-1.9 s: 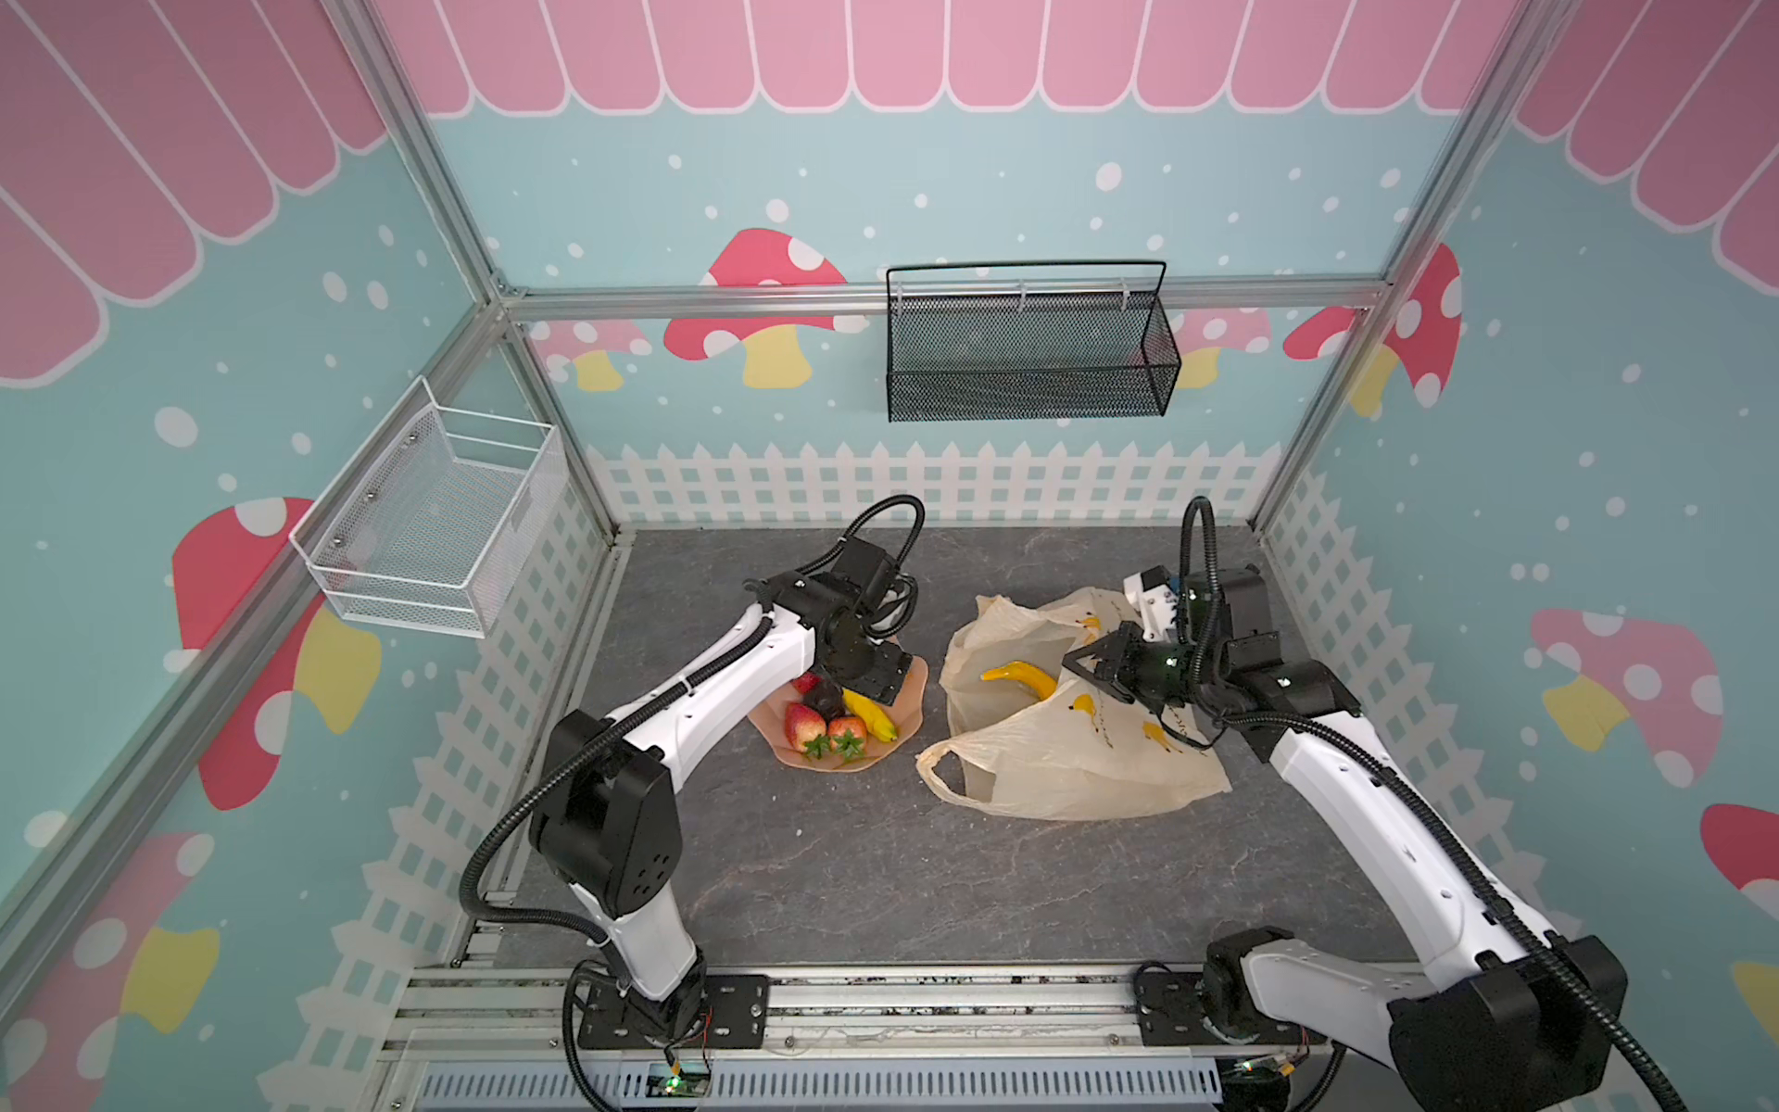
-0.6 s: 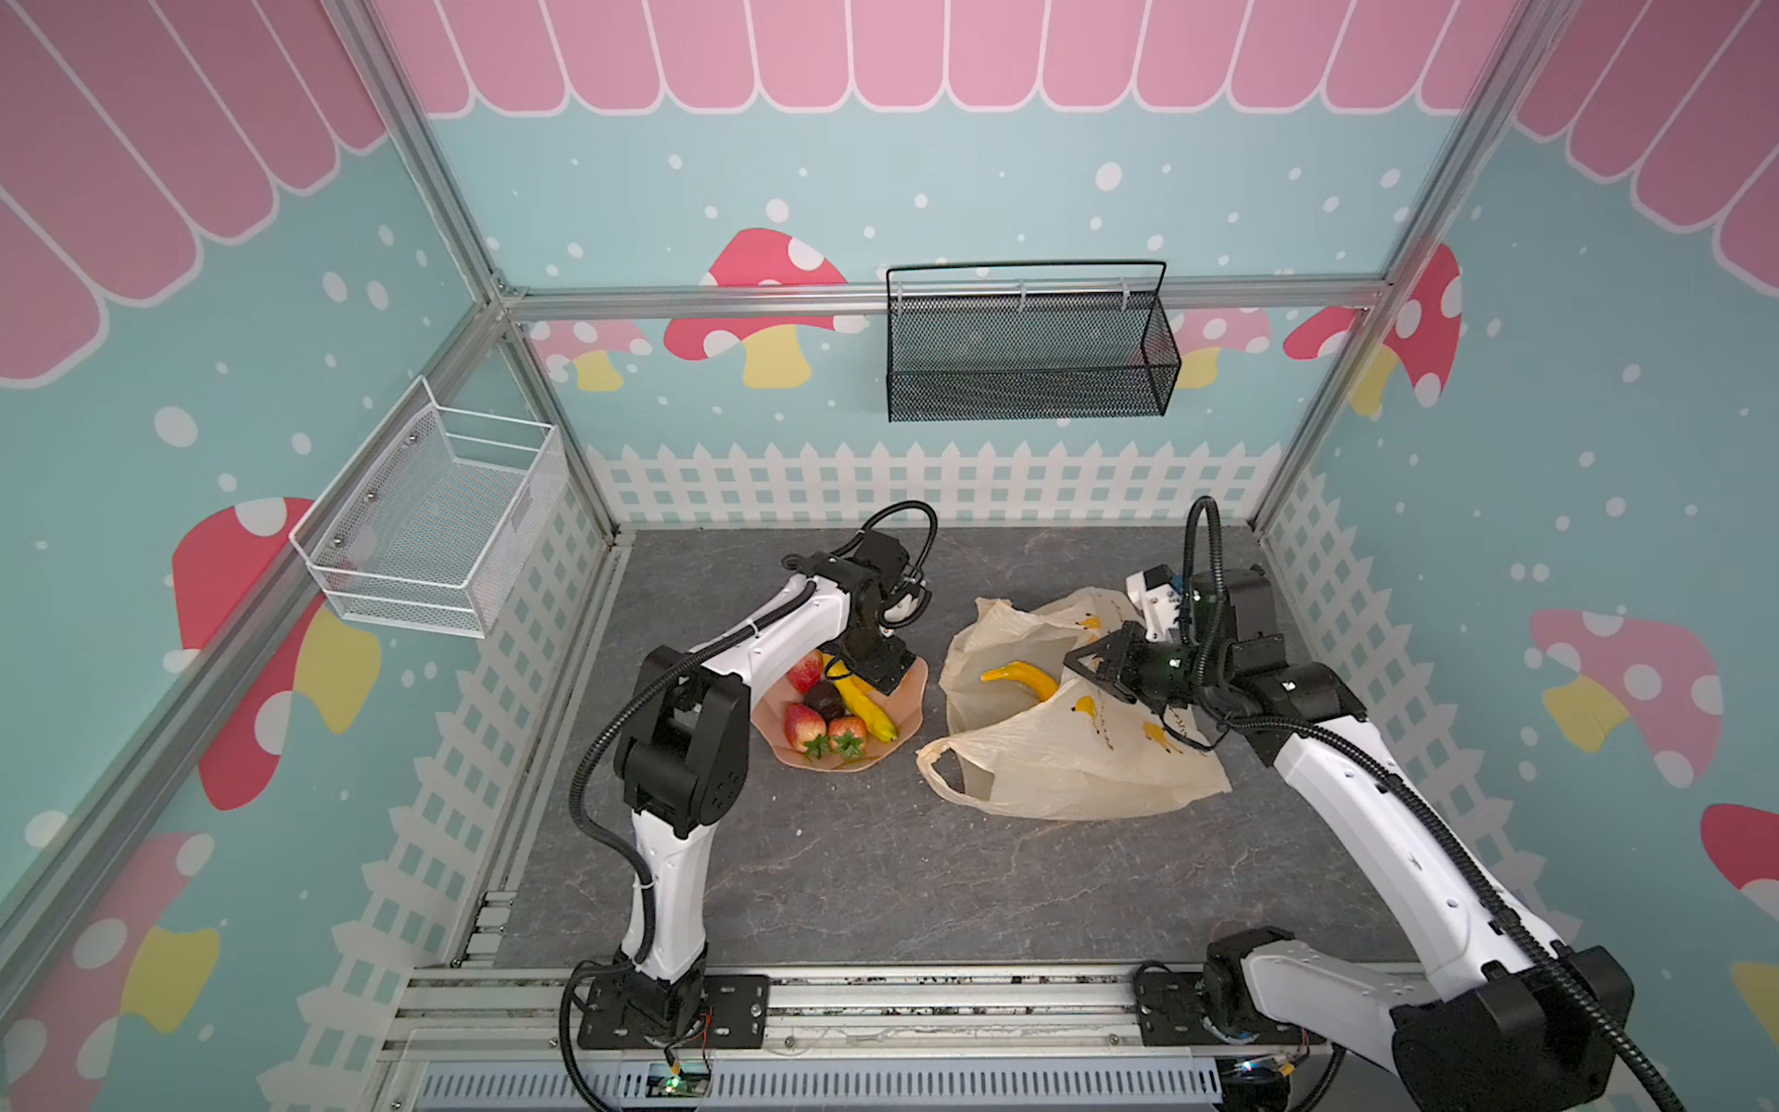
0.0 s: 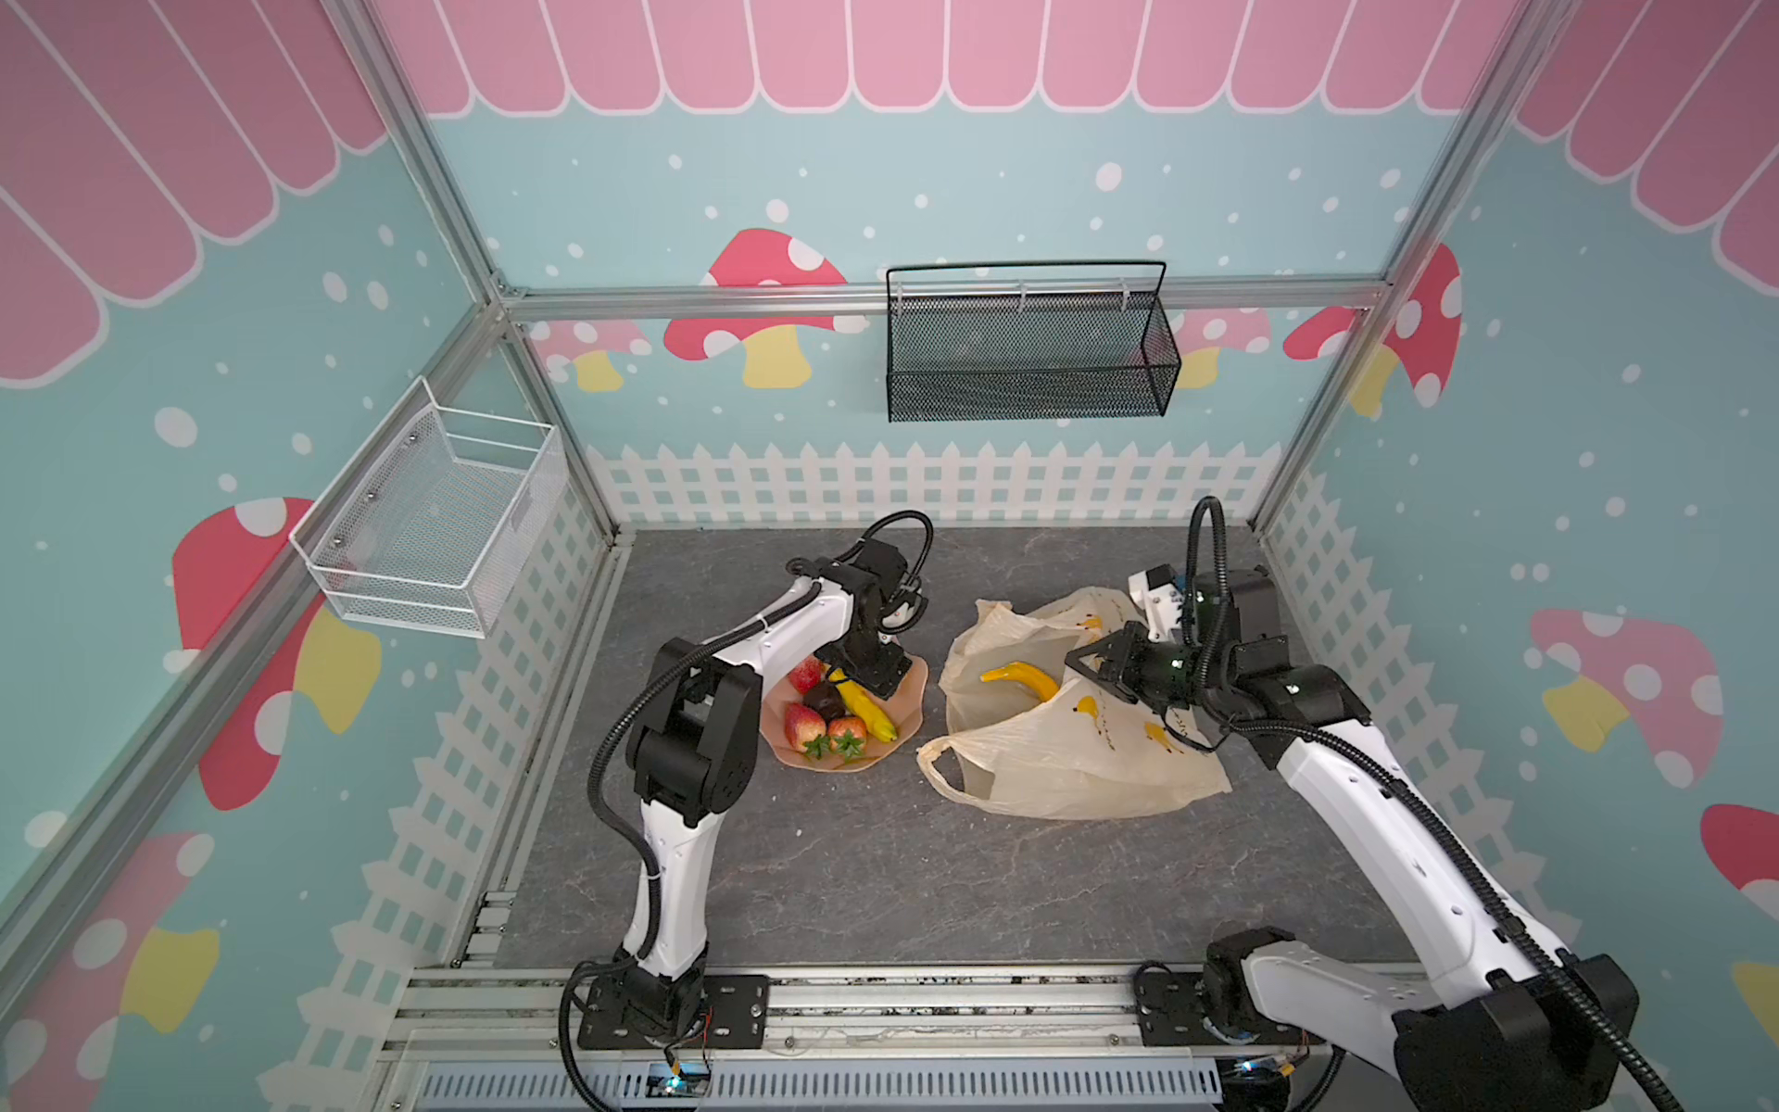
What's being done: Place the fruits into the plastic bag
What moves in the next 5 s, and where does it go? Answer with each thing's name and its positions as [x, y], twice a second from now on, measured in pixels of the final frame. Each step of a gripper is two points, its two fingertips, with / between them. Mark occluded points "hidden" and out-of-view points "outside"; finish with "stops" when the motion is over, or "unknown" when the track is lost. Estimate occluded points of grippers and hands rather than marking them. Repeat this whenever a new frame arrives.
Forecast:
orange fruit: hidden [895, 667] [897, 654] [890, 640] [892, 658] [947, 711] [983, 721] [1004, 726] hidden hidden hidden
left gripper: [898, 692]/[864, 667] [894, 686]/[871, 658] [892, 673]/[877, 643] [885, 662]/[876, 629] [884, 680]/[881, 644] [936, 730]/[943, 694] [973, 741]/[983, 705] [1006, 742]/[1018, 706] [1032, 734]/[1049, 698] [1065, 698]/[1079, 667] [1063, 702]/[1080, 665]

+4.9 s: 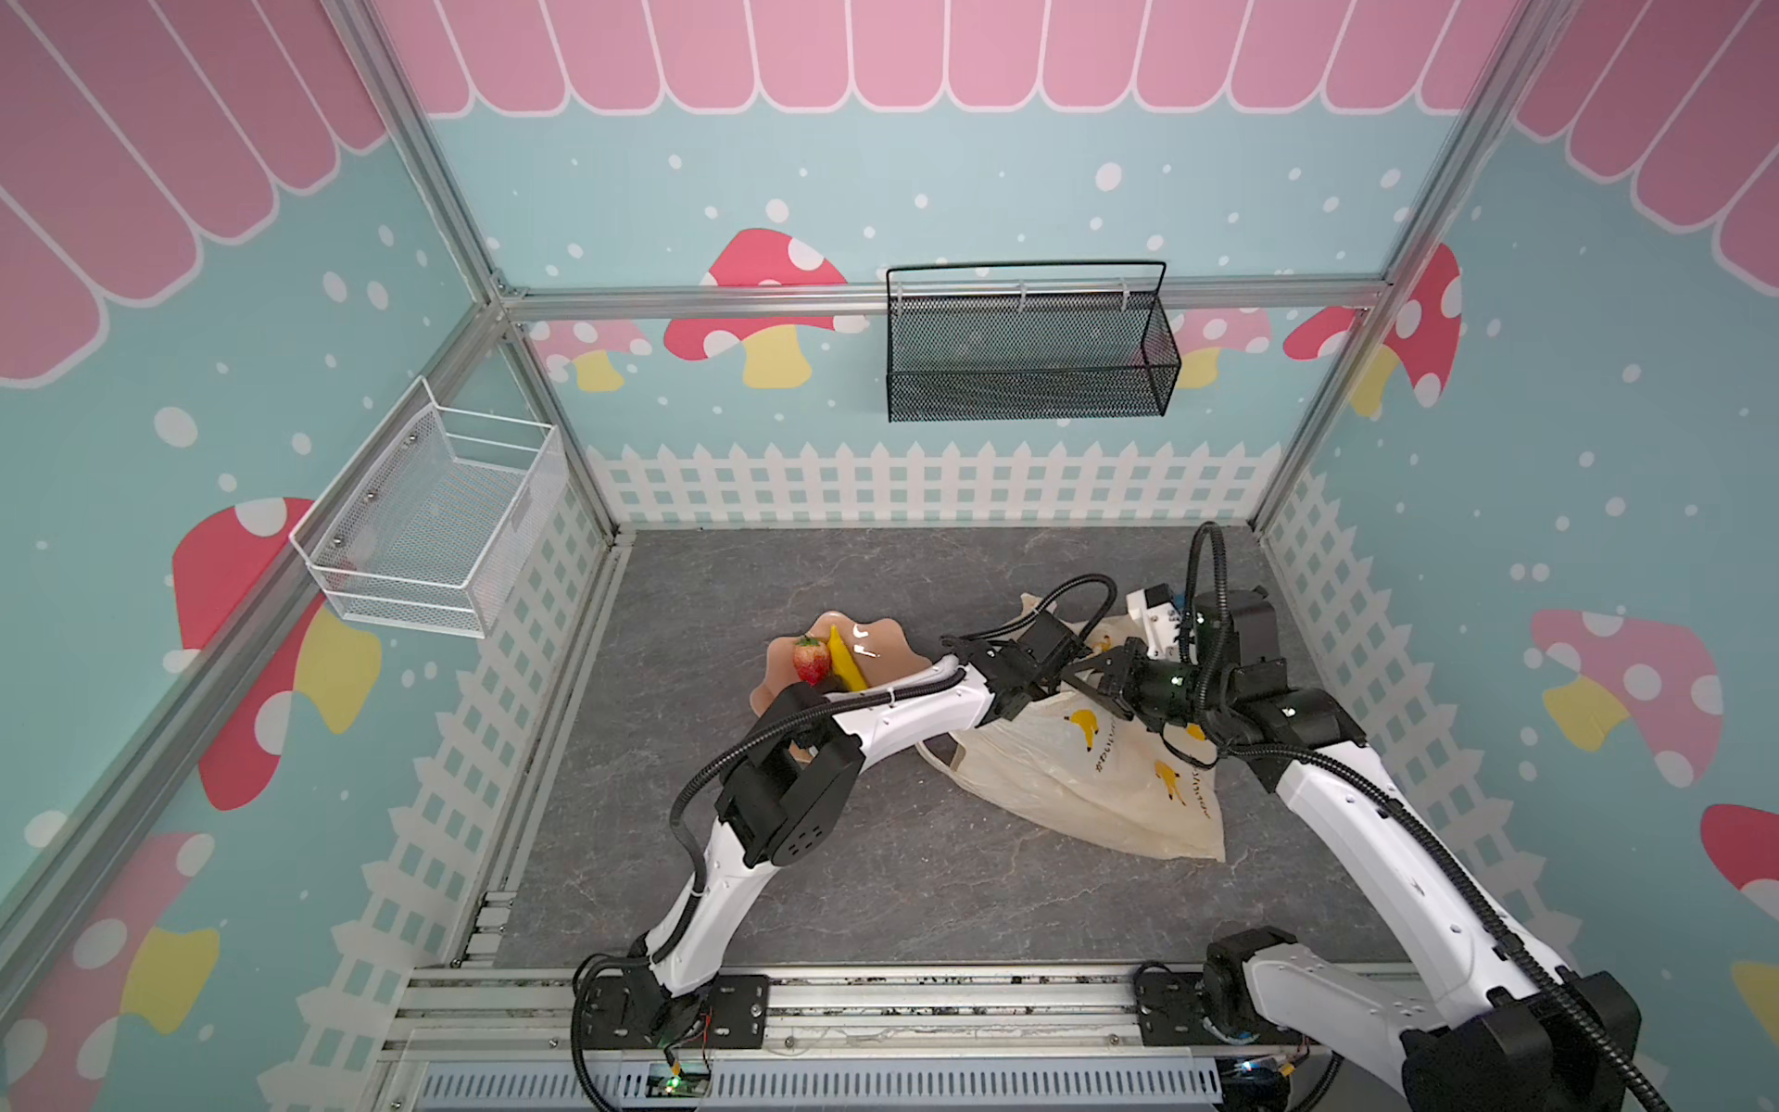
left gripper: [1067, 701]/[1084, 662] [1037, 712]/[1051, 684] [1018, 705]/[1033, 682] [993, 698]/[1011, 677] [957, 698]/[973, 670] [903, 691]/[926, 667] [864, 688]/[903, 671] [851, 691]/[897, 673] stops

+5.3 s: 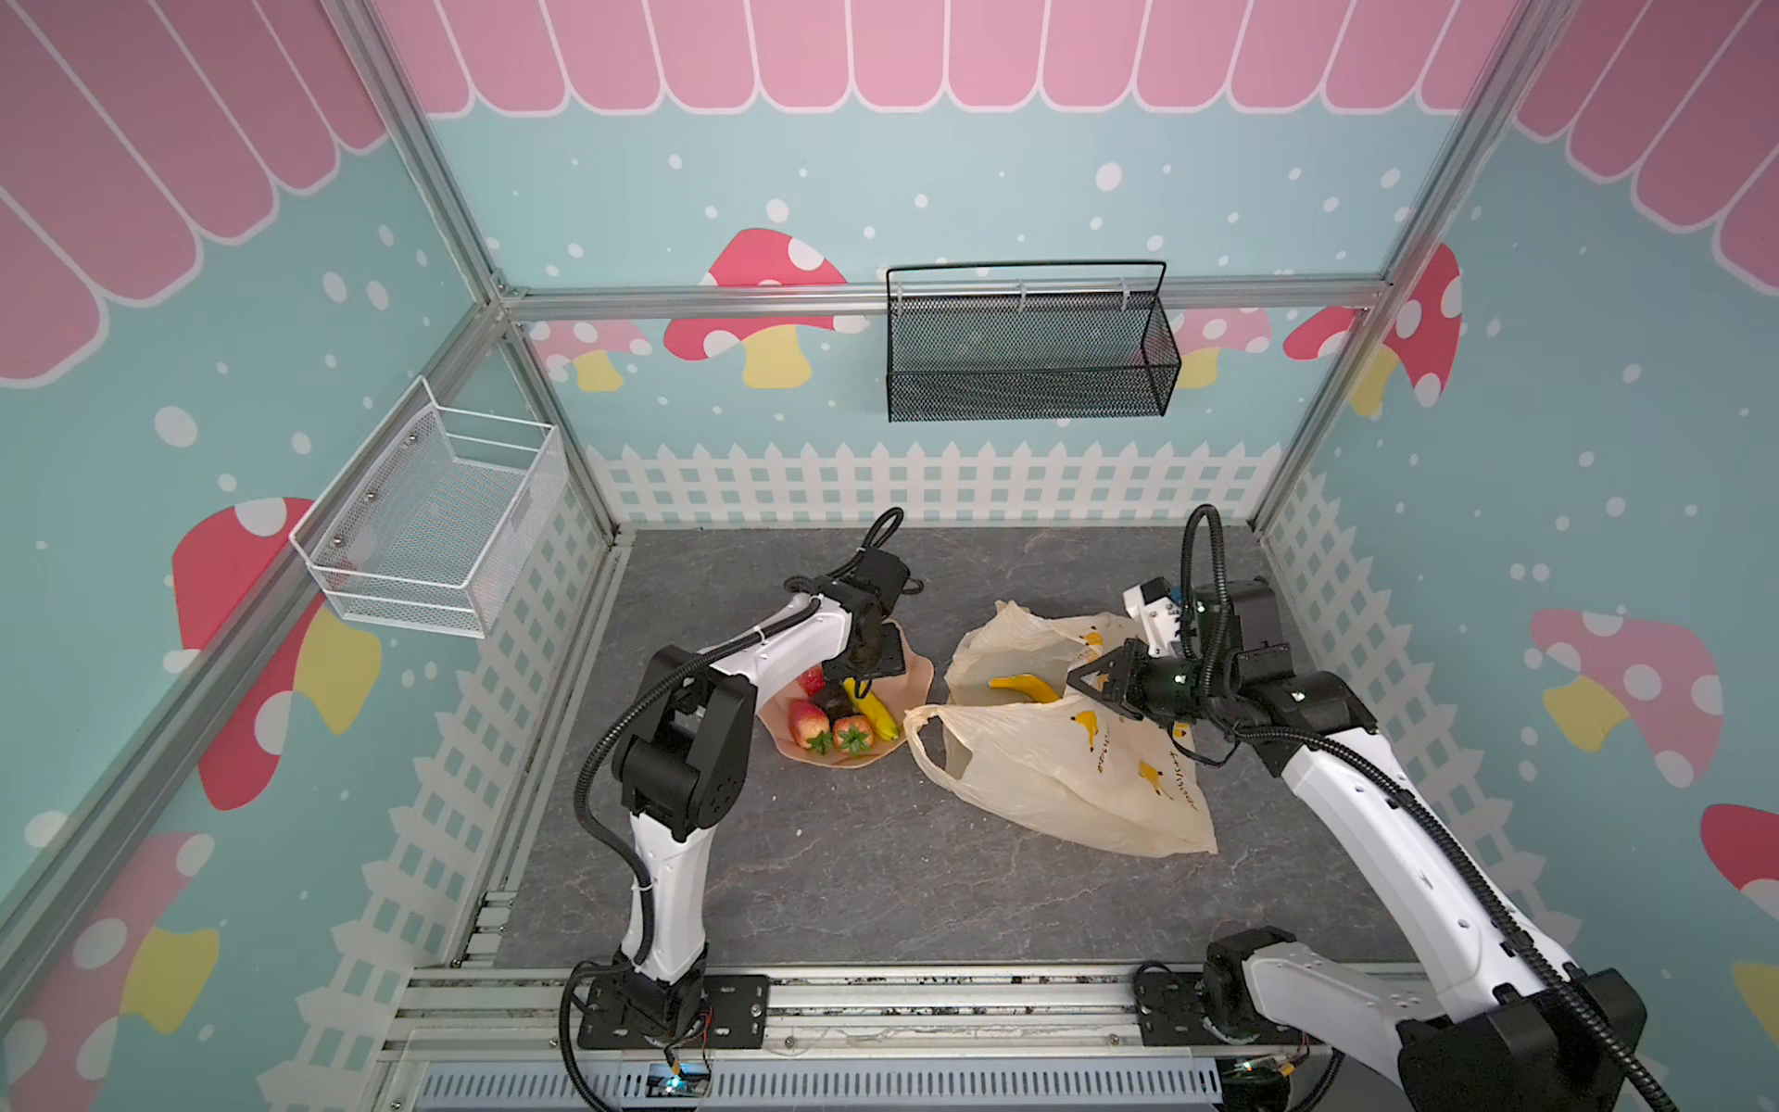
yellow banana: [864, 698] [864, 695] [869, 697] [873, 699] [881, 701] [888, 701] [889, 701] [887, 698] [885, 673] [882, 638] [919, 645]
left gripper: [851, 701]/[892, 681] [851, 703]/[892, 684] [854, 705]/[895, 687] [857, 708]/[899, 690] [863, 708]/[903, 694] [872, 706]/[906, 697] [874, 704]/[905, 696] [871, 703]/[901, 695] [868, 681]/[901, 673] [865, 651]/[898, 645] [900, 667]/[930, 656]

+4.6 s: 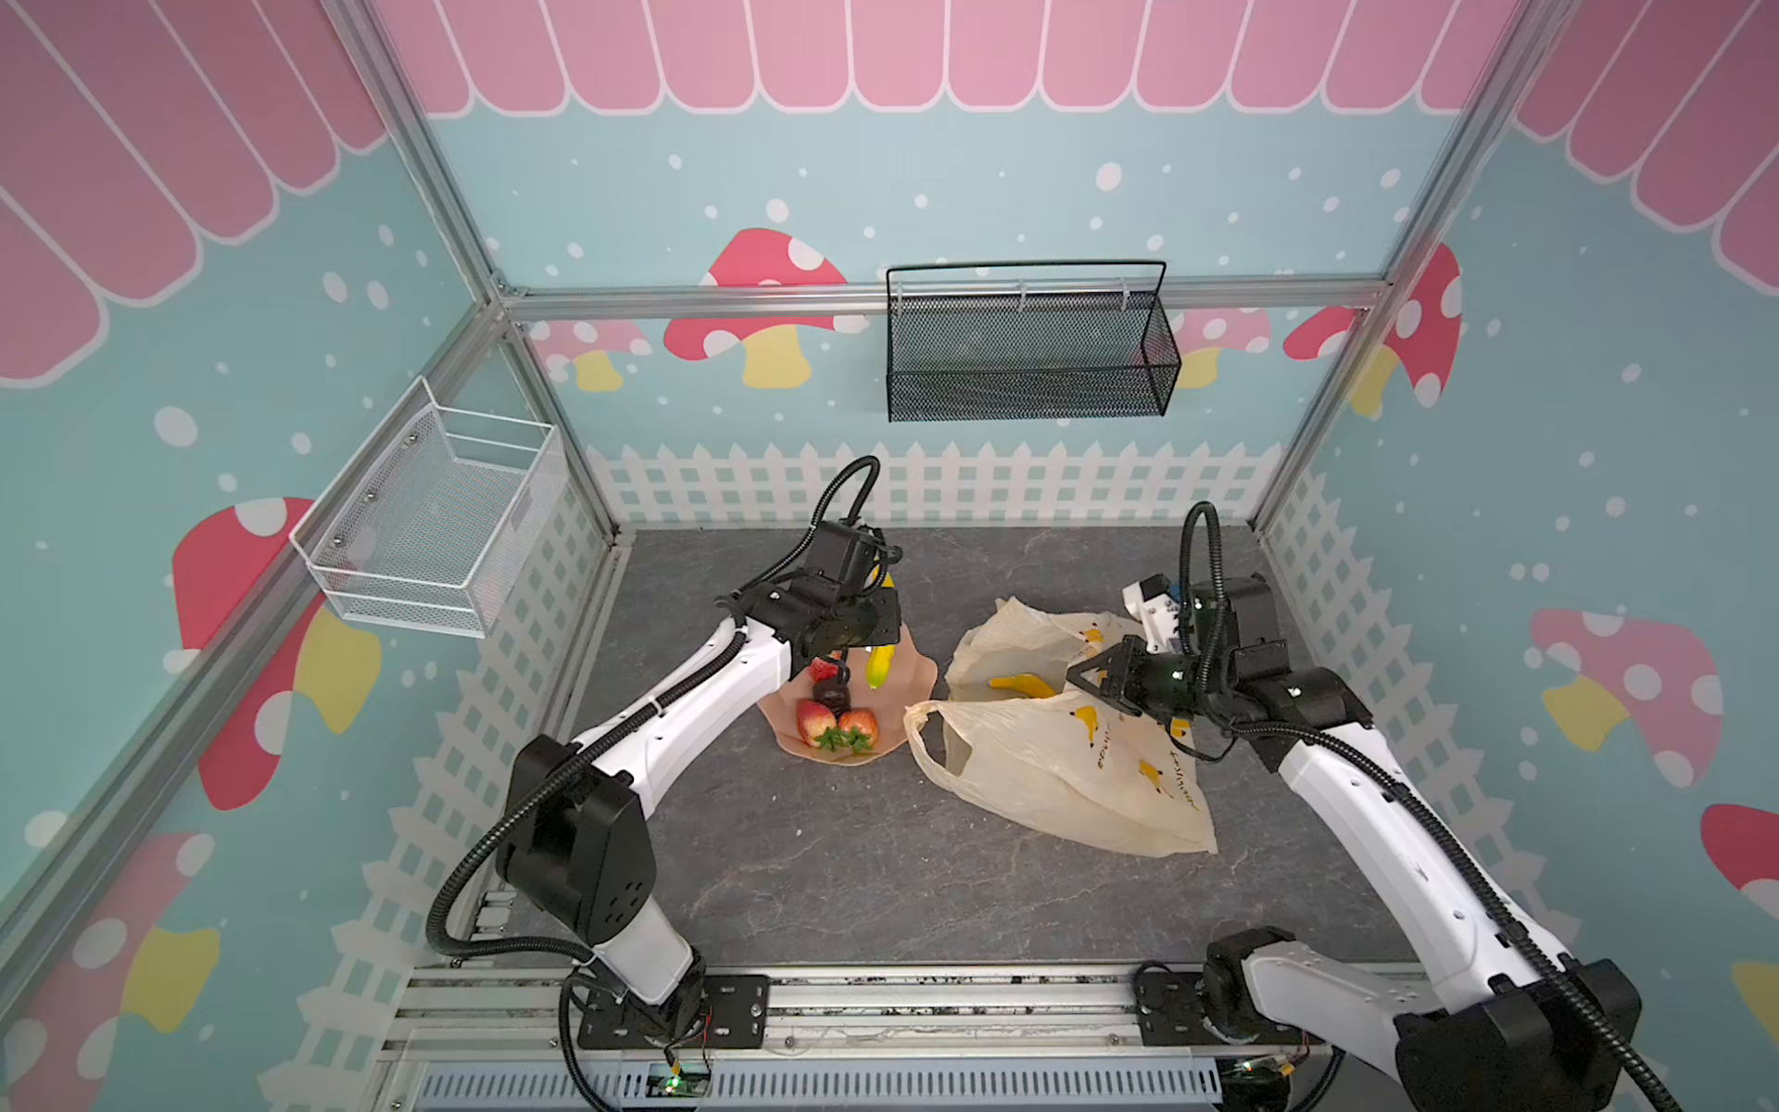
yellow banana: [881, 631] [928, 648] [975, 665] [1010, 678] [1025, 685] [1040, 692] hidden hidden hidden hidden hidden
left gripper: [864, 645]/[898, 639] [909, 673]/[939, 660] [954, 701]/[979, 680] [987, 720]/[1010, 694] [1002, 725]/[1025, 697] [1017, 731]/[1040, 701] [1036, 715]/[1053, 685] [1050, 707]/[1064, 676] stops

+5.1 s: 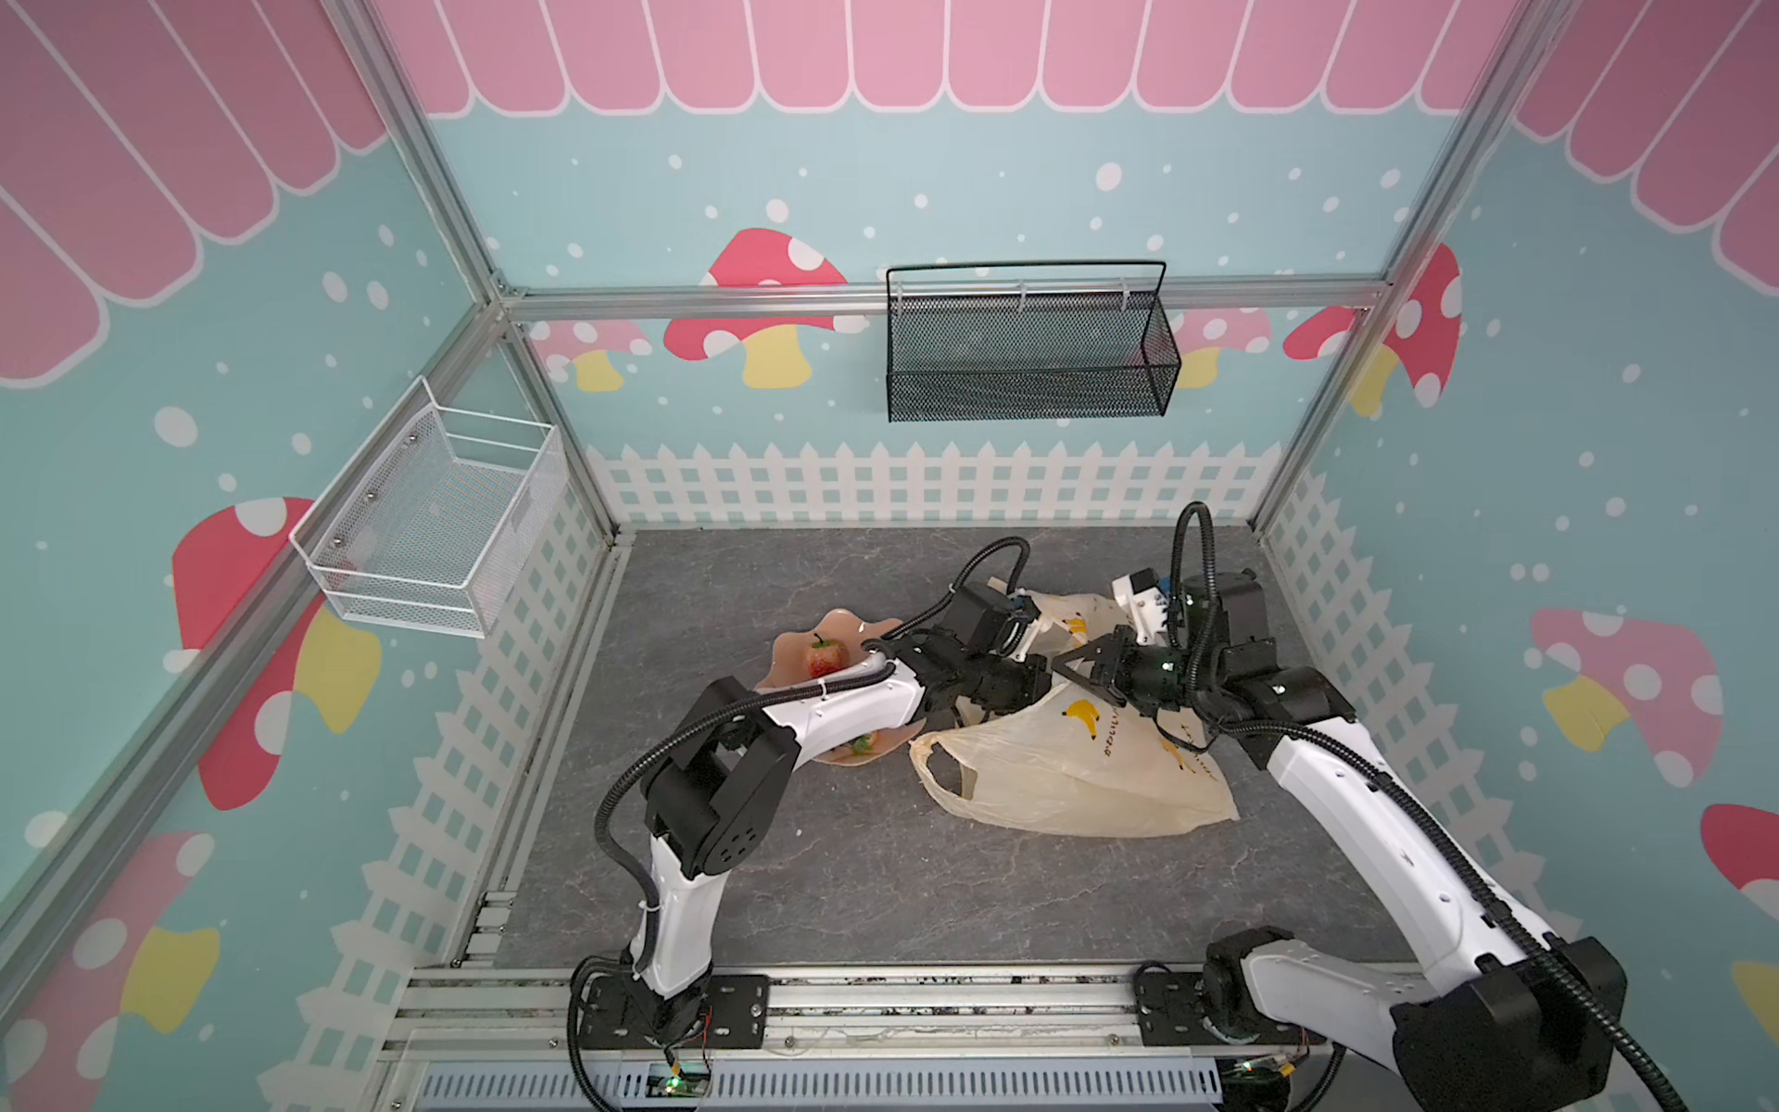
left gripper: [1037, 706]/[1054, 670] [1017, 712]/[1037, 678] [984, 720]/[1009, 692] [898, 709]/[932, 692] [859, 712]/[902, 702] [853, 721]/[898, 716] stops

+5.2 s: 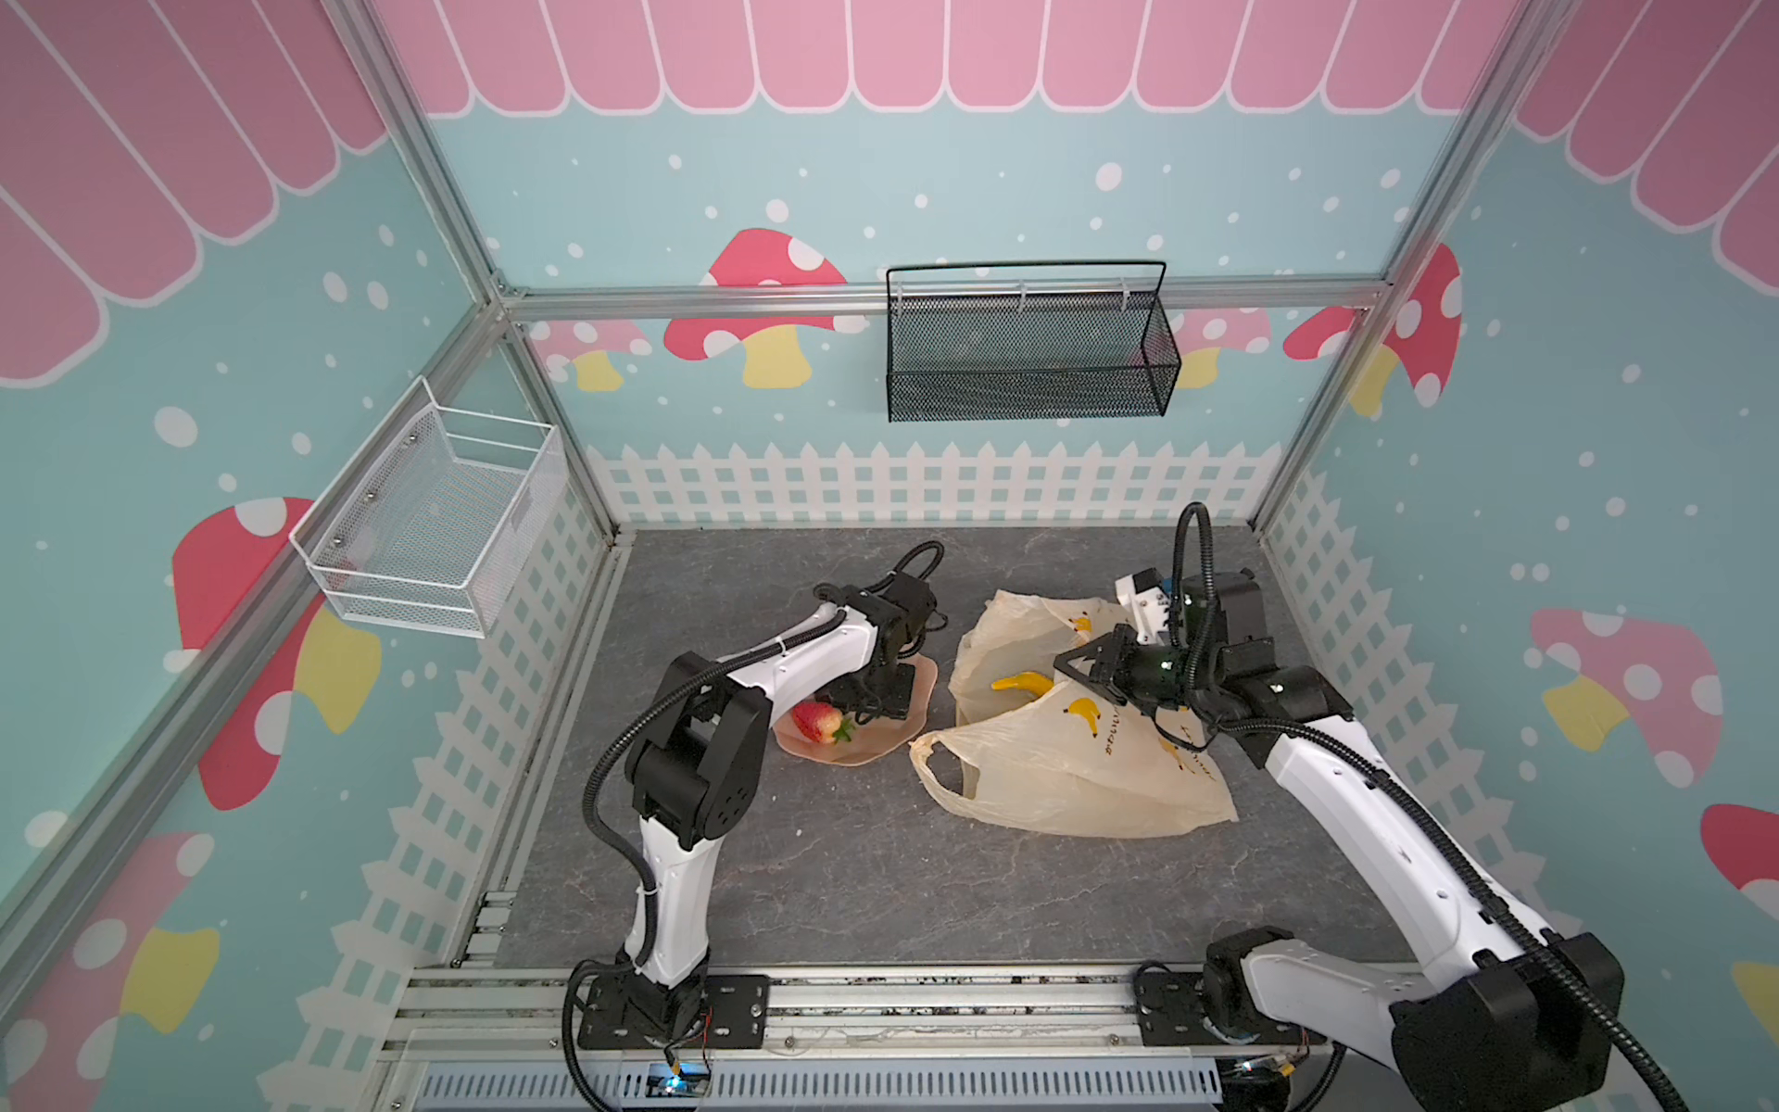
red strawberry: hidden hidden hidden hidden hidden hidden hidden [937, 670] [984, 706] hidden hidden
left gripper: [853, 717]/[895, 717] [856, 714]/[892, 714] [862, 709]/[895, 706] [865, 706]/[898, 701] [867, 699]/[901, 693] [867, 676]/[901, 670] [873, 670]/[903, 664] [920, 701]/[939, 662] [973, 728]/[990, 692] [1017, 728]/[1031, 695] [1040, 712]/[1054, 681]

